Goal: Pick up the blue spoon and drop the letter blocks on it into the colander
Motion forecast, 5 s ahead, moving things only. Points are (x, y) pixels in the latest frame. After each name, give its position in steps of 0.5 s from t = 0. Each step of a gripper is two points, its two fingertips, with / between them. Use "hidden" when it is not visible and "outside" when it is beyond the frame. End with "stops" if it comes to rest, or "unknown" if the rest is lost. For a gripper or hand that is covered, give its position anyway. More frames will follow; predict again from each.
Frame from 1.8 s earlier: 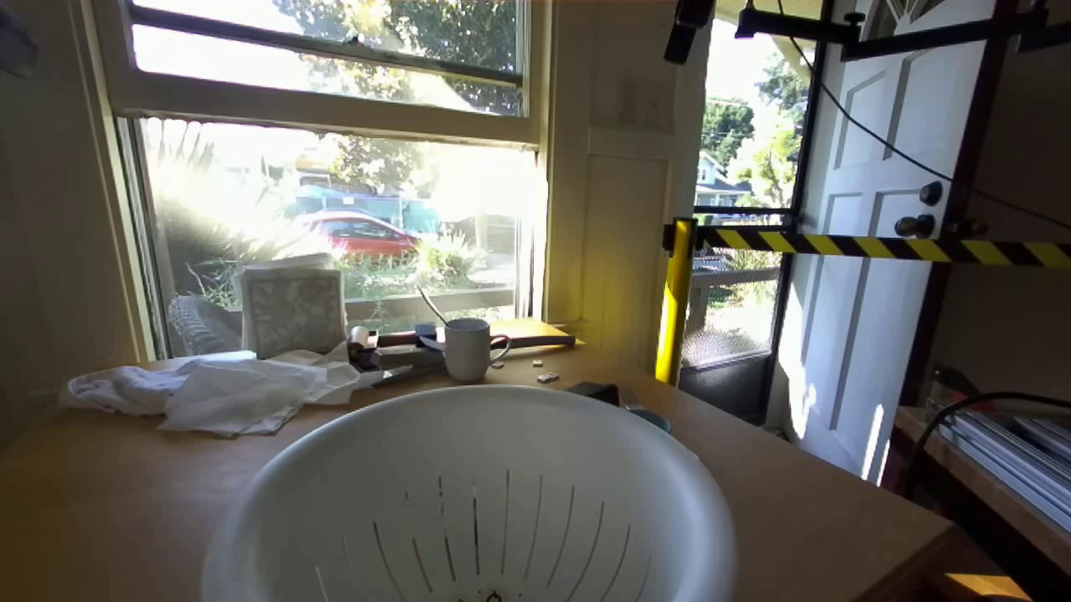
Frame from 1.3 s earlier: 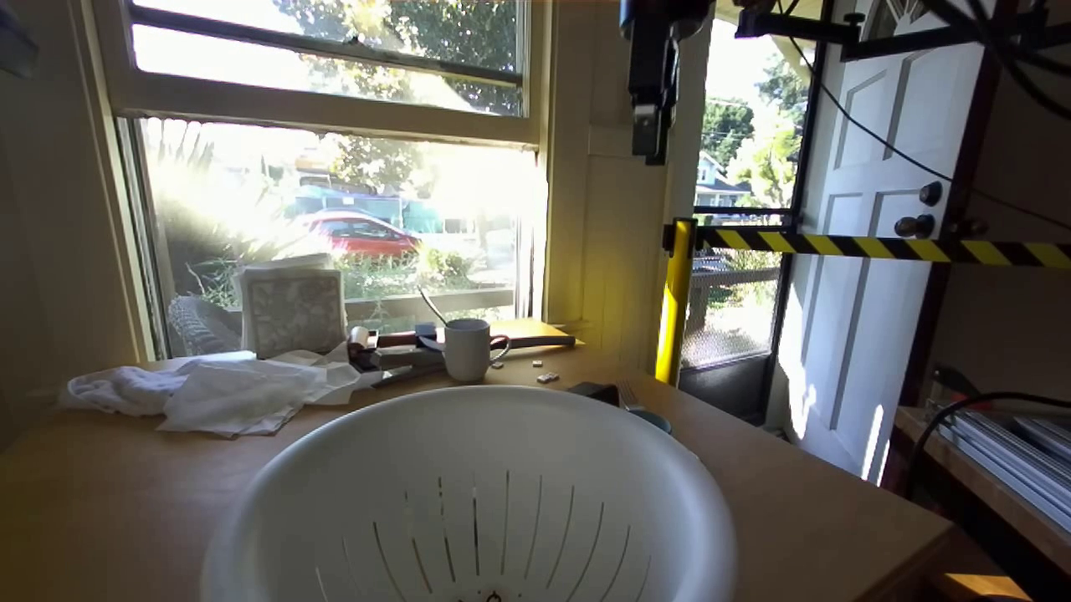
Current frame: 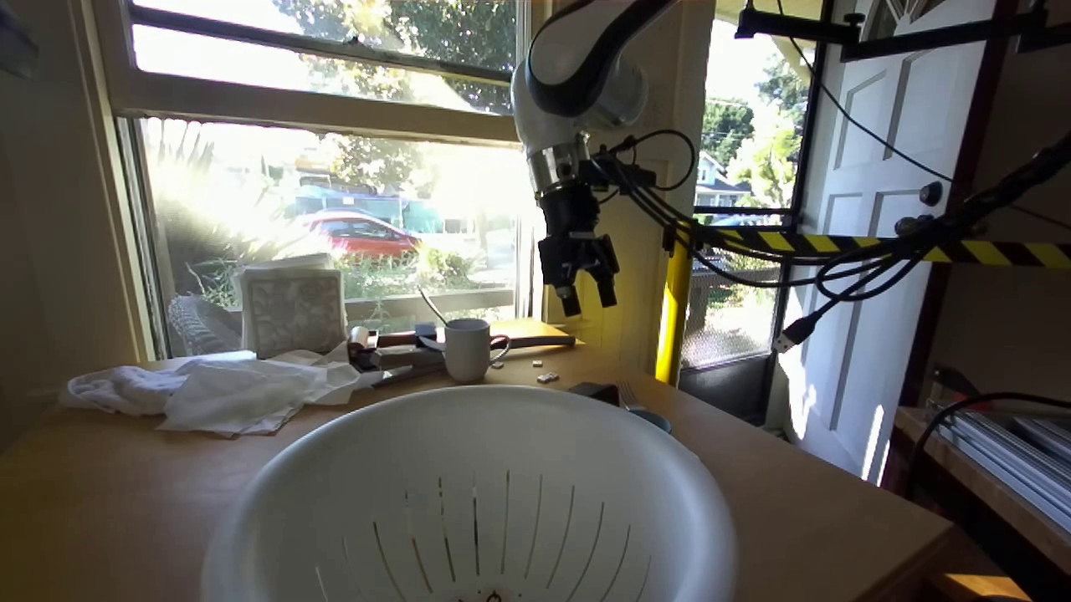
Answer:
gripper: (609, 306)/(576, 315) (613, 344)/(580, 359) (608, 351)/(573, 367) (590, 377)/(551, 396) (589, 384)/(549, 404) (602, 381)/(564, 403) (604, 383)/(564, 403) (595, 395)/(555, 412) (591, 399)/(565, 411) (596, 397)/(572, 408) (597, 394)/(575, 404)

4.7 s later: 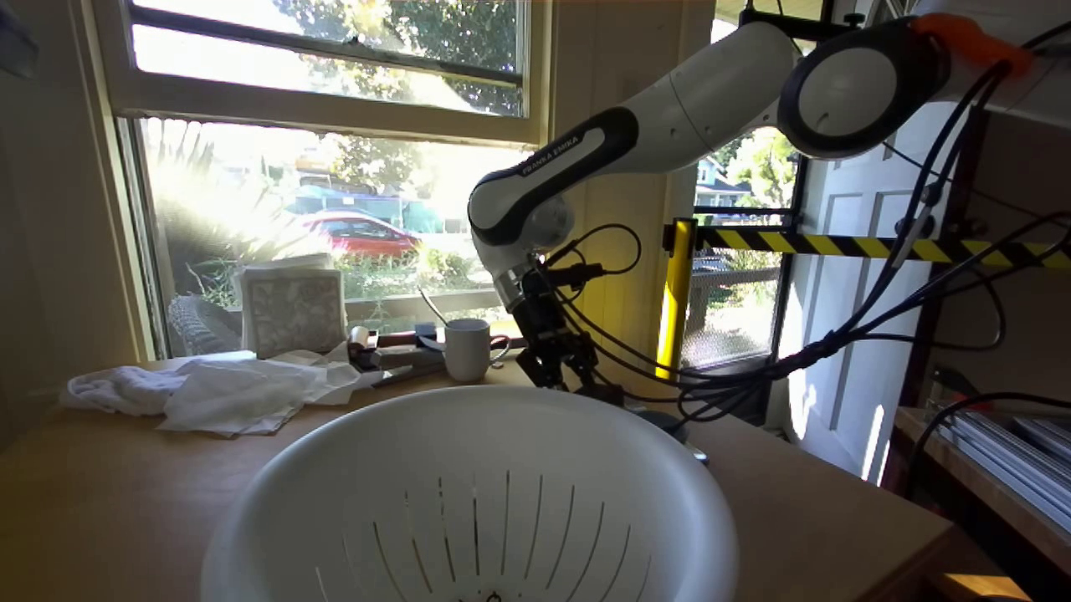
blue spoon with black handle block: (627, 413) (609, 399) (590, 385) (586, 381) (612, 400) (635, 413) (644, 419) stops
gripper: (596, 397)/(575, 408) (591, 387)/(569, 396) (571, 353)/(547, 358) (567, 350)/(543, 355) (585, 375)/(562, 382) (605, 397)/(582, 407) (615, 391)/(586, 406) (621, 388)/(585, 410) (622, 392)/(588, 416) stops

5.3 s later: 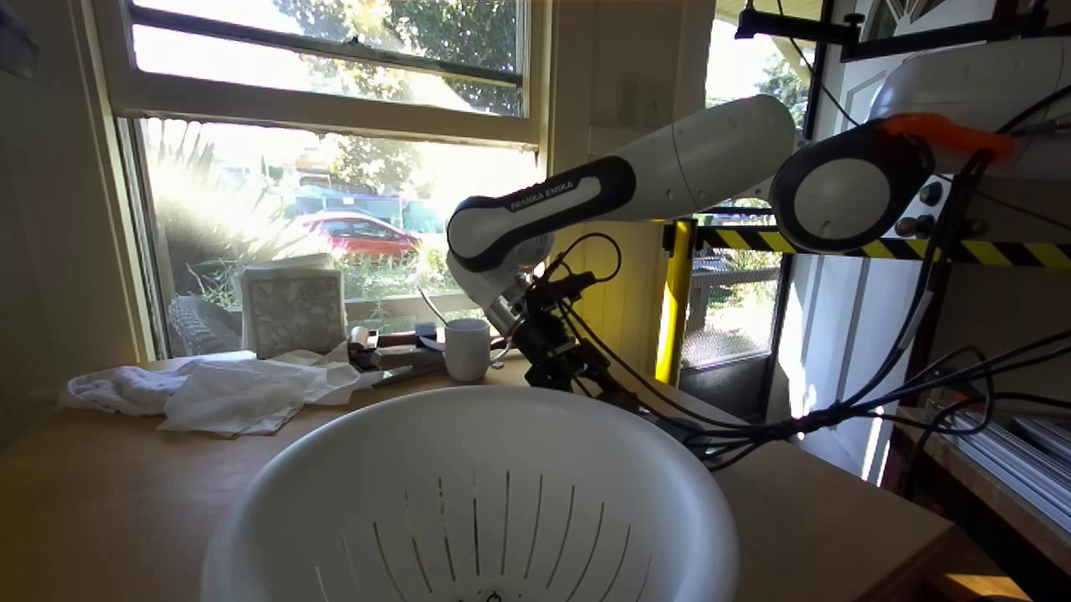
blue spoon with black handle block: (644, 421) (644, 421) (644, 421) (643, 419) (631, 399) (607, 329) (608, 276) (588, 265) (534, 267) (480, 268) (454, 265)
gripper: (620, 397)/(592, 421) (622, 397)/(596, 421) (621, 400)/(598, 422) (620, 405)/(603, 422) (608, 386)/(590, 401) (579, 308)/(558, 315) (582, 244)/(563, 247) (561, 247)/(546, 253) (517, 250)/(499, 254) (448, 241)/(415, 232) (425, 224)/(390, 190)

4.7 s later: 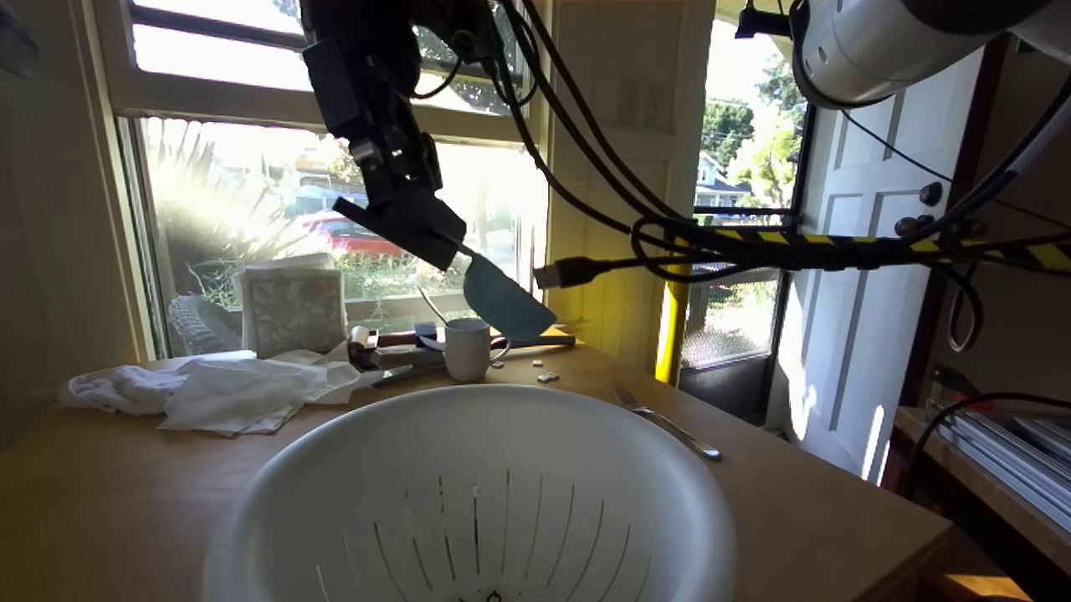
blue spoon with black handle block: (455, 269) (453, 260) (452, 282) (447, 283) (455, 253) (480, 251) (485, 222) (469, 179) (469, 177) (440, 224) (395, 267)
gripper: (430, 232)/(393, 210) (426, 232)/(394, 192) (427, 274)/(393, 238) (422, 285)/(384, 242) (420, 266)/(383, 209) (449, 279)/(413, 215) (443, 269)/(408, 195) (427, 243)/(395, 160) (426, 243)/(394, 160) (409, 269)/(382, 186) (364, 304)/(351, 226)

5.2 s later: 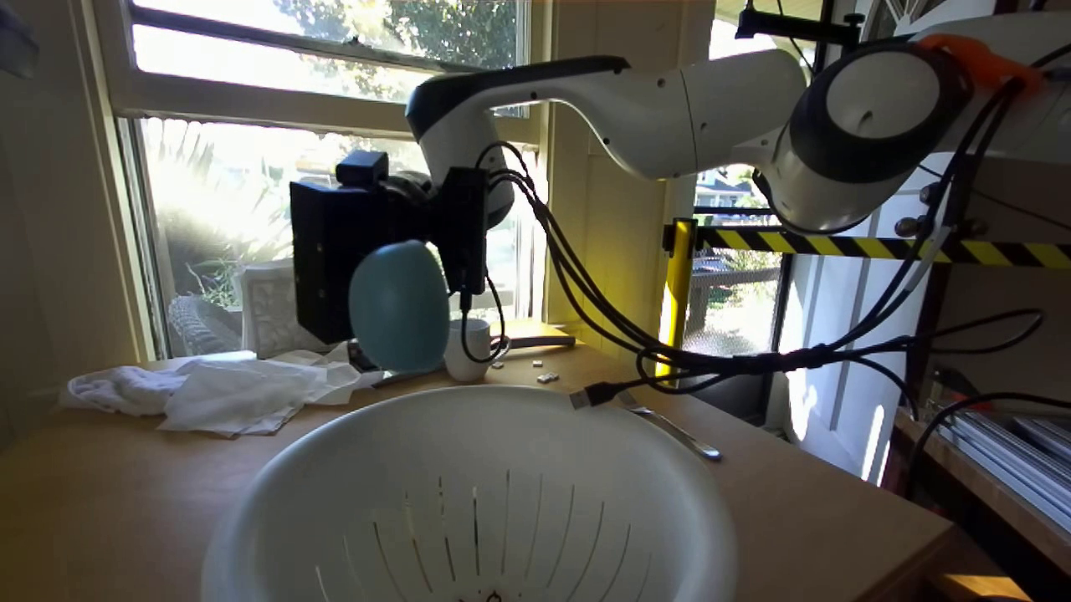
blue spoon with black handle block: (373, 284) (361, 305) (377, 255) (402, 187) (403, 156) (438, 274) (491, 268) (549, 286) (598, 305) (587, 325) (585, 363)
gripper: (350, 307)/(341, 232) (339, 309)/(346, 245) (319, 289)/(335, 234) (353, 216)/(367, 137) (329, 181)/(308, 71) (402, 278)/(373, 231) (478, 232)/(448, 207) (543, 260)/(511, 252) (590, 292)/(556, 297) (571, 313)/(537, 318) (587, 343)/(557, 351)

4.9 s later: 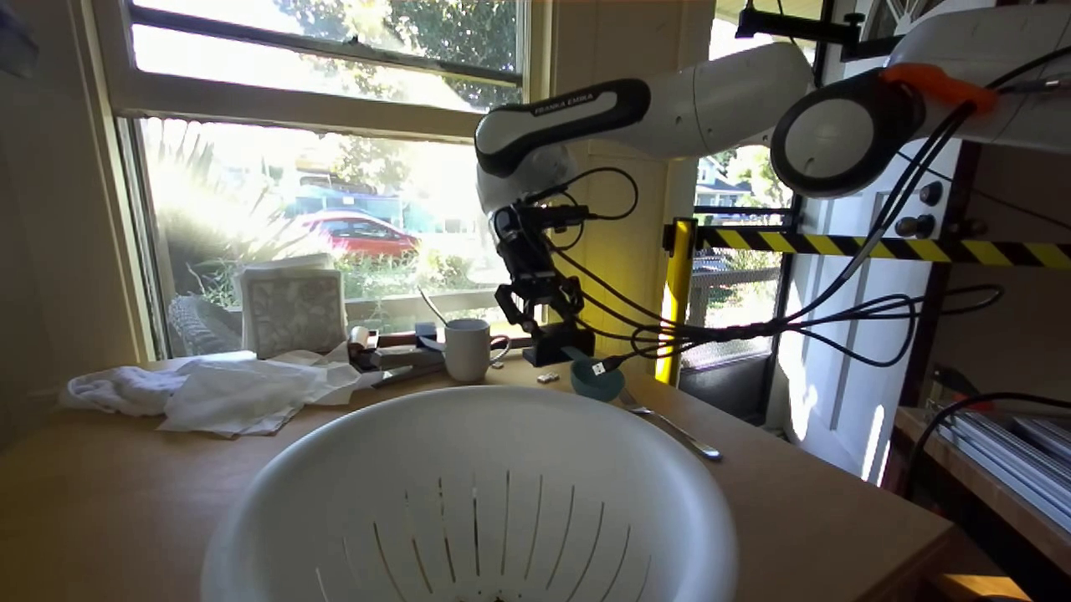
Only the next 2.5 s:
blue spoon with black handle block: (577, 360) (606, 374) (611, 394) (613, 402) (617, 406) (621, 409)
gripper: (576, 340)/(545, 347) (604, 356)/(575, 364) (605, 374)/(576, 381) (605, 387)/(577, 394) (613, 388)/(576, 398) (600, 327)/(558, 338)

